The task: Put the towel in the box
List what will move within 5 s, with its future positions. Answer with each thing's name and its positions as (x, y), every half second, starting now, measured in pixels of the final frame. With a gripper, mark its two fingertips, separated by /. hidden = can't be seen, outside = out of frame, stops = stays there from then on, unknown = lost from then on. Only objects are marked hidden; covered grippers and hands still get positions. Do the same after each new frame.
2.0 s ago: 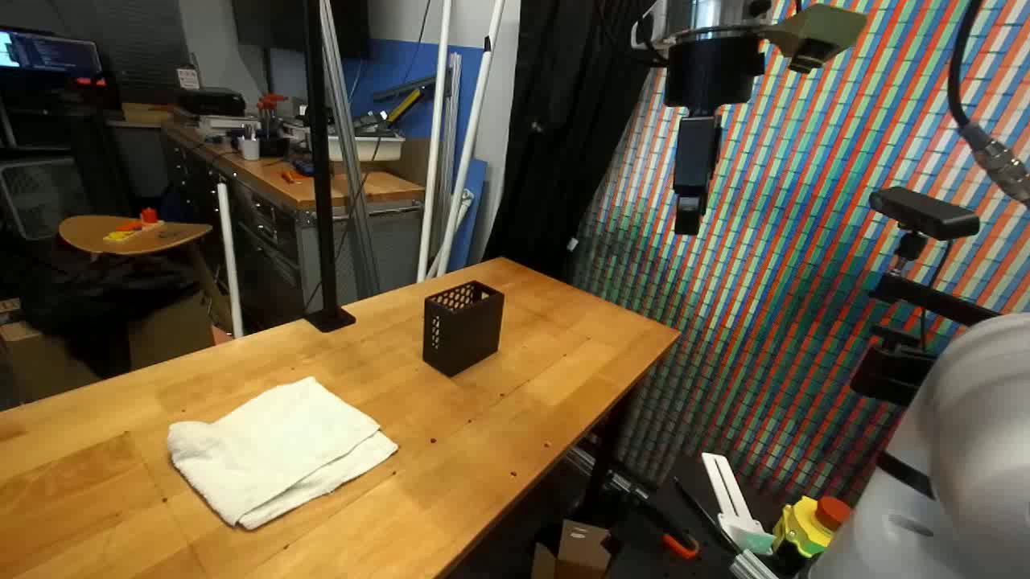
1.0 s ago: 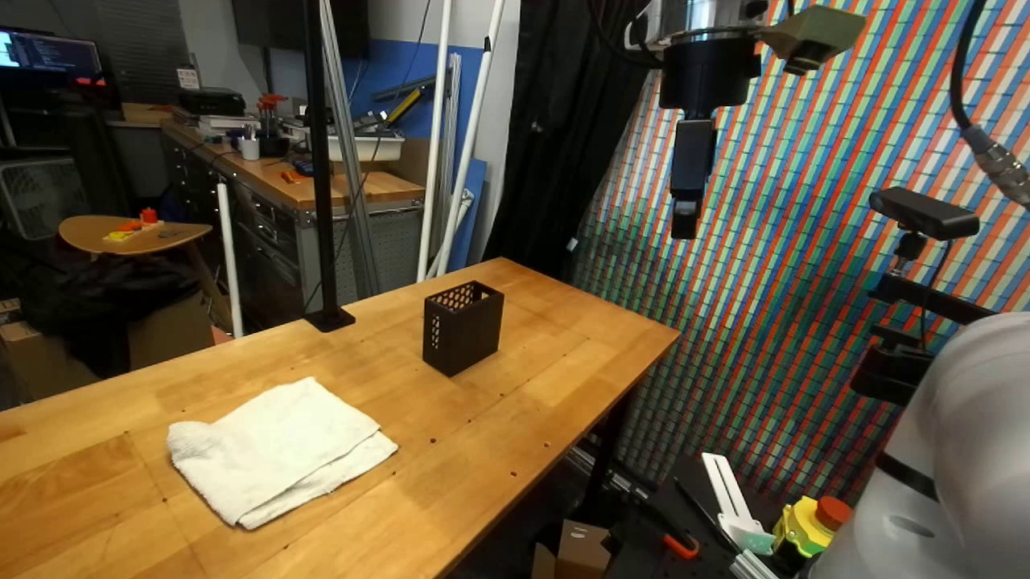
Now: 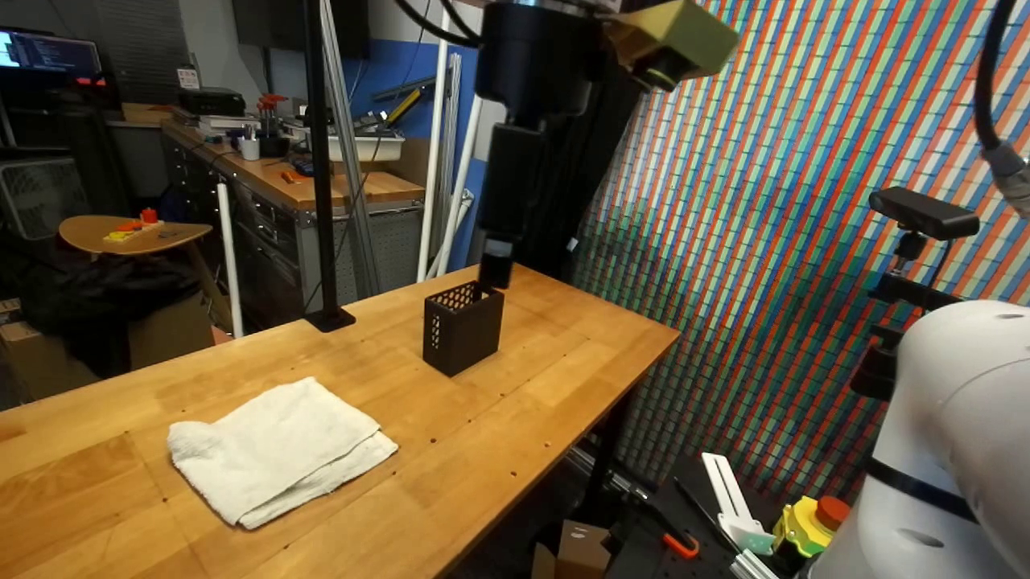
white towel: (280, 450) (280, 450) (280, 450) (280, 450) (280, 450) (280, 450) (280, 450) (286, 451) (310, 460) (317, 454) (309, 394)
gripper: (504, 242)/(492, 281) (367, 268)/(335, 320) (268, 298)/(231, 353) (231, 298)/(203, 346) (266, 319)/(255, 359) (285, 368)/(280, 408) (292, 409)/(290, 449) (297, 426)/(295, 457) (329, 456)/(328, 464) (339, 451)/(339, 451) (305, 368)/(305, 368)

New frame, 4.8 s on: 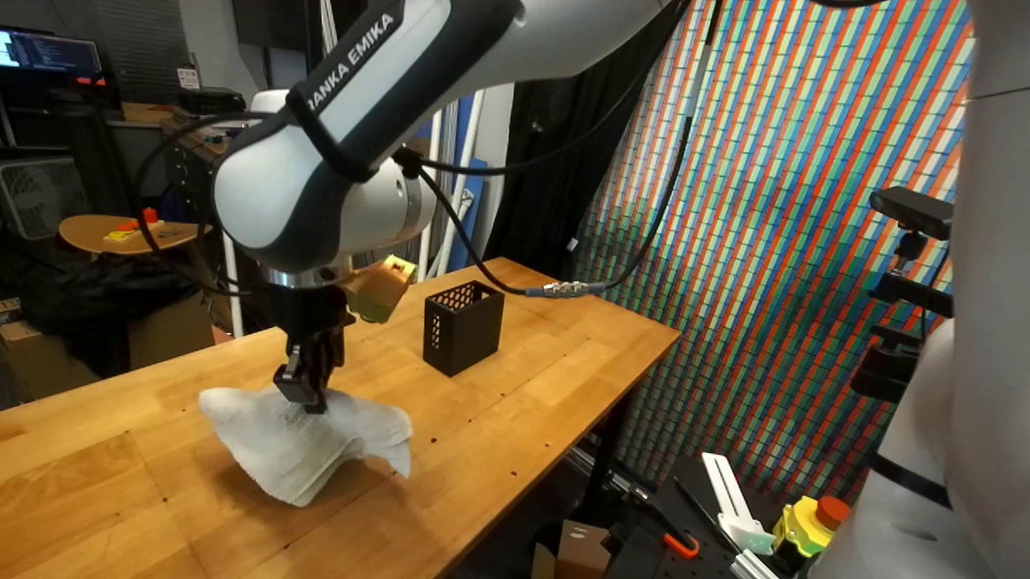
white towel: (303, 439) (320, 326) (344, 257) (378, 253) (412, 248) (438, 255) (446, 276) (457, 291) stops
gripper: (316, 412)/(316, 412) (316, 291)/(316, 291) (362, 213)/(362, 213) (399, 209)/(399, 209) (424, 221)/(424, 221) (444, 236)/(444, 236) (453, 262)/(453, 262) (462, 282)/(462, 282) (454, 300)/(454, 300) (459, 305)/(459, 305) (454, 317)/(454, 317)

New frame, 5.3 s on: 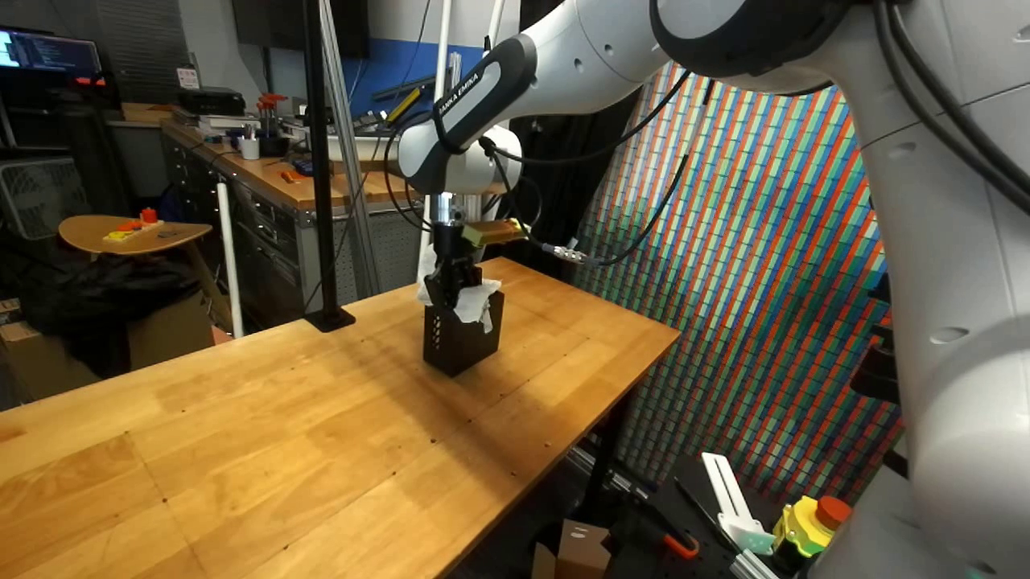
gripper: (455, 320)/(455, 320) (462, 293)/(451, 297) (469, 240)/(441, 247) (461, 247)/(450, 250) (459, 260)/(458, 260) (461, 285)/(461, 285) (468, 314)/(467, 314) (471, 329)/(471, 329) (471, 323)/(470, 323) (466, 276)/(466, 276) (440, 239)/(440, 239)

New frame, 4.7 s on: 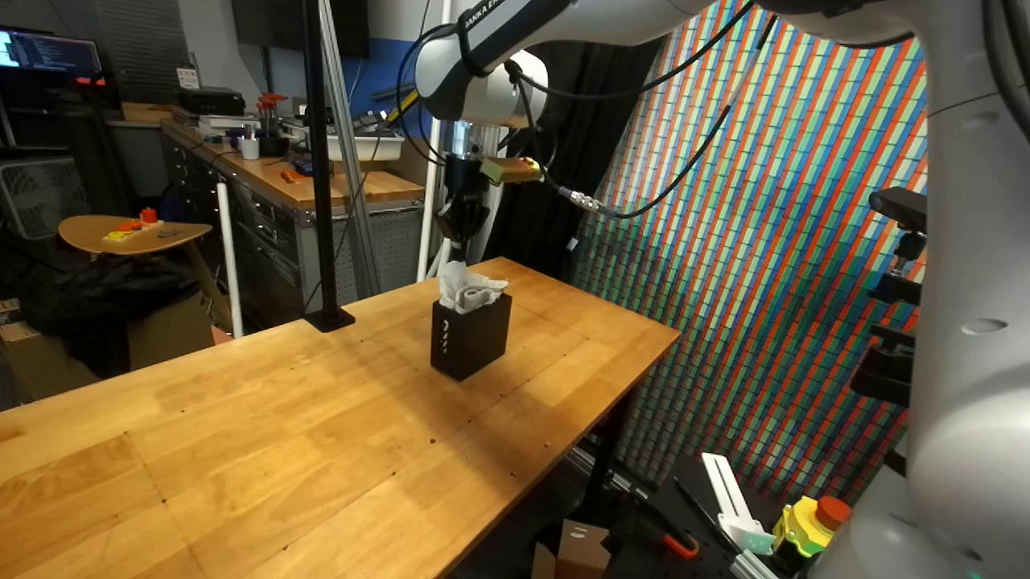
gripper: (460, 258)/(460, 258) (433, 241)/(433, 241) (440, 253)/(440, 253) (444, 267)/(443, 267) (448, 278)/(448, 278) (457, 281)/(457, 281) (478, 280)/(477, 280) (497, 294)/(497, 294) (486, 301)/(485, 301) (467, 278)/(467, 279) (458, 255)/(458, 255)

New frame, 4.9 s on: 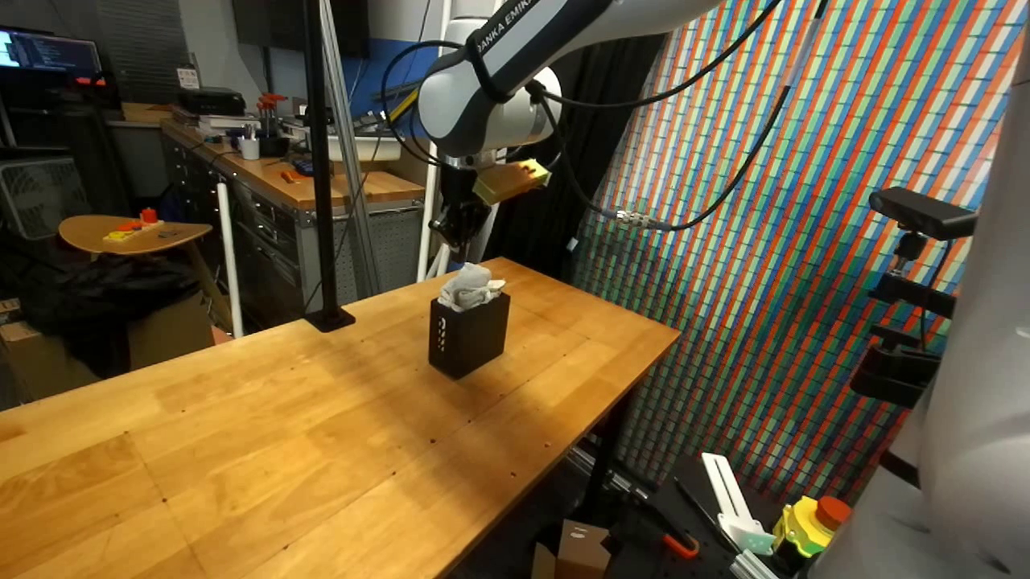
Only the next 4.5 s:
white towel: (468, 301) (468, 302) (469, 304) (473, 319) (477, 333) stops
gripper: (459, 260)/(459, 260) (462, 258)/(462, 258) (468, 270)/(468, 270) (472, 302)/(472, 302) (484, 331)/(484, 332) (486, 342)/(486, 343) (478, 313)/(478, 313) (477, 242)/(477, 242) (482, 228)/(479, 229) (482, 229)/(480, 229)

